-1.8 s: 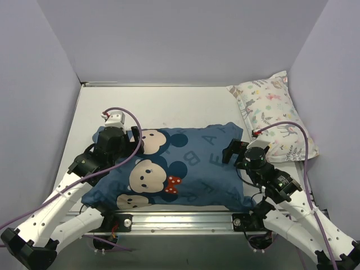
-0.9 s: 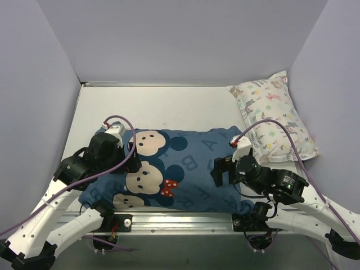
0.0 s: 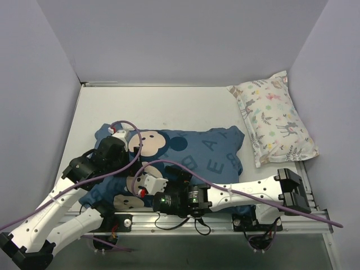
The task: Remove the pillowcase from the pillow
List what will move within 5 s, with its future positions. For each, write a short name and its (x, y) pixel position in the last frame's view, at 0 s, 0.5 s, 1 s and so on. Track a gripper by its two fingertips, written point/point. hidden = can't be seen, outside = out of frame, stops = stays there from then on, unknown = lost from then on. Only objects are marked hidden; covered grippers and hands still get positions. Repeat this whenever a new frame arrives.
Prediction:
blue cartoon mouse pillowcase: (164, 170) (166, 166) (172, 153) (169, 134) (166, 123) (162, 130) (162, 142) (159, 144) (144, 157) (141, 157) (141, 157)
robot's left gripper: (123, 170)/(144, 170) (121, 150)/(142, 150) (116, 138)/(138, 139) (132, 128)/(154, 128) (129, 130)/(149, 125) (146, 118)/(148, 118) (154, 123)/(154, 123) (153, 126)/(153, 126) (155, 140)/(155, 140) (152, 139)/(154, 139) (152, 132)/(155, 132)
robot's right gripper: (170, 191)/(179, 171) (173, 164)/(173, 164) (170, 127)/(171, 127) (165, 100)/(165, 101) (178, 108)/(178, 108) (183, 109)/(192, 116) (198, 99)/(214, 103) (194, 165)/(208, 164) (199, 132)/(206, 133) (199, 130)/(214, 131) (195, 140)/(202, 139)

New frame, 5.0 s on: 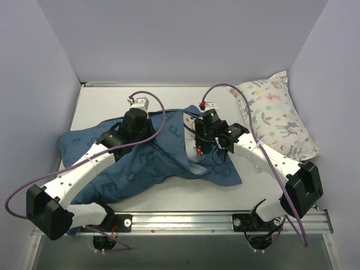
blue cartoon mouse pillowcase: (141, 157) (140, 157) (139, 157) (139, 159) (138, 160) (135, 159) (134, 159) (133, 159) (133, 160) (135, 162) (137, 163)
plain white pillow: (141, 155) (143, 155) (143, 155) (142, 156) (142, 157) (140, 157) (139, 156) (142, 155) (143, 155) (143, 160) (143, 163)
robot's left gripper: (153, 132)/(155, 132) (142, 131)/(143, 130) (153, 124)/(170, 125) (192, 133)/(211, 138) (184, 141)/(204, 143) (191, 148)/(194, 148) (192, 143)/(192, 143) (184, 130)/(184, 130) (184, 133)/(184, 133) (186, 157)/(186, 157) (187, 157)/(187, 157)
robot's right gripper: (197, 139)/(202, 138) (214, 148)/(214, 148) (207, 149)/(208, 149) (206, 148)/(207, 148) (209, 148)/(209, 148) (207, 147)/(208, 148) (204, 150)/(210, 151) (217, 149)/(217, 149) (206, 150)/(207, 150) (201, 146)/(210, 149) (206, 135)/(217, 137)

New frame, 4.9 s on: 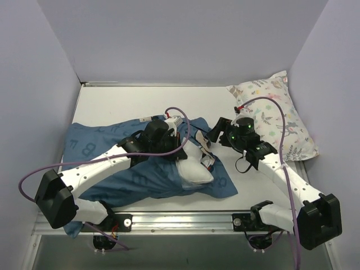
blue cartoon mouse pillowcase: (137, 163) (137, 163) (134, 161) (130, 158) (138, 155) (142, 152) (143, 155) (147, 158) stops
plain white pillow: (143, 163) (143, 163) (142, 159) (142, 155) (153, 147) (157, 144) (159, 148) (160, 154) (161, 155) (161, 155) (168, 151)
robot's left gripper: (187, 157)/(187, 157) (187, 157)/(187, 157) (189, 159)/(189, 159) (177, 144)/(177, 144) (190, 117)/(190, 117) (192, 113)/(192, 113) (198, 122)/(198, 122) (188, 124)/(200, 125) (164, 124)/(183, 125) (181, 129)/(181, 129) (158, 121)/(158, 121)
robot's right gripper: (207, 135)/(218, 137) (195, 136)/(201, 136) (208, 131)/(209, 131) (200, 122)/(200, 123) (181, 134)/(186, 138) (198, 135)/(208, 142) (216, 132)/(228, 140) (216, 134)/(230, 141) (207, 133)/(220, 139) (204, 136)/(213, 139) (212, 134)/(213, 135)

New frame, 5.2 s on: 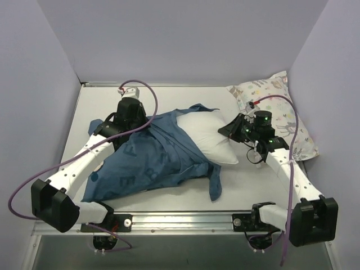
blue cartoon mouse pillowcase: (151, 157) (151, 156) (150, 156) (151, 156) (148, 155) (149, 153) (151, 150) (149, 143) (150, 134) (125, 142) (131, 132)
plain white pillow: (172, 149) (173, 148) (174, 149) (174, 149) (171, 146) (171, 141) (172, 138) (176, 133) (185, 124) (171, 134) (170, 127)
robot's left gripper: (148, 121)/(148, 121) (147, 125)/(147, 125) (155, 131)/(155, 131) (158, 132)/(158, 132) (161, 129)/(161, 129) (159, 105)/(175, 106) (146, 128)/(165, 131) (158, 148)/(160, 149) (122, 124)/(122, 124) (109, 112)/(109, 112) (127, 106)/(127, 106)
robot's right gripper: (220, 131)/(221, 131) (220, 131)/(220, 131) (217, 135)/(234, 138) (214, 154)/(230, 156) (210, 149)/(211, 149) (204, 126)/(205, 127) (209, 122)/(210, 123) (212, 124)/(213, 125) (237, 103)/(238, 104) (222, 125)/(223, 126) (207, 107)/(218, 112)

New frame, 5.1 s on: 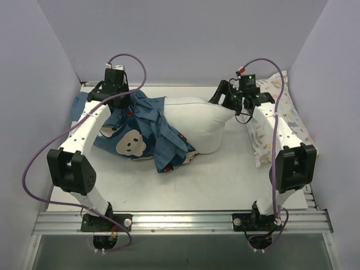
blue cartoon mouse pillowcase: (132, 130) (141, 124) (143, 126) (148, 131) (143, 155) (146, 155) (151, 152) (146, 151) (141, 149) (133, 148) (140, 151)
plain white pillow: (170, 127) (171, 123) (172, 125) (175, 133) (174, 156) (174, 156) (175, 155) (178, 152) (185, 138) (182, 138) (186, 141)
robot's left gripper: (128, 104)/(128, 104) (137, 101)/(137, 101) (143, 101)/(143, 101) (151, 106)/(151, 106) (150, 130)/(157, 130) (144, 100)/(163, 99) (157, 137)/(176, 141) (181, 146)/(181, 146) (130, 125)/(130, 125) (130, 138)/(130, 138) (137, 139)/(137, 139)
robot's right gripper: (209, 104)/(222, 110) (225, 98)/(241, 107) (212, 107)/(227, 113) (215, 103)/(231, 107) (211, 123)/(229, 127) (224, 115)/(243, 121) (211, 146)/(229, 148) (210, 154)/(211, 154) (229, 125)/(230, 125) (221, 129)/(231, 133) (185, 132)/(204, 127)

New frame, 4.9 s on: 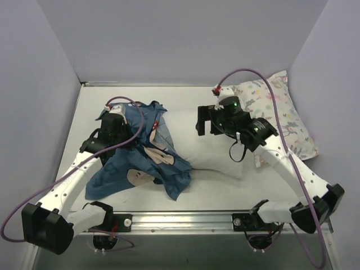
blue cartoon mouse pillowcase: (139, 151) (142, 151) (148, 146) (149, 144) (147, 141) (144, 137) (135, 140) (126, 144) (128, 143) (144, 134) (123, 141)
plain white pillow: (186, 141) (188, 141) (195, 139) (198, 134) (199, 133) (202, 132) (195, 136) (182, 141) (183, 141) (205, 131) (183, 139)
robot's left gripper: (136, 139)/(136, 139) (140, 136)/(141, 136) (116, 131)/(136, 127) (106, 154)/(126, 148) (114, 150)/(114, 150) (94, 147)/(94, 147) (84, 149)/(84, 149) (88, 151)/(88, 151) (97, 148)/(97, 148) (90, 137)/(90, 137) (80, 141)/(81, 140)
robot's right gripper: (197, 127)/(217, 124) (186, 136)/(186, 136) (195, 130)/(196, 130) (194, 123)/(194, 123) (195, 121)/(196, 121) (203, 117)/(203, 117) (209, 111)/(210, 111) (179, 137)/(197, 129) (174, 147)/(179, 144) (209, 121)/(210, 121) (225, 110)/(225, 110)

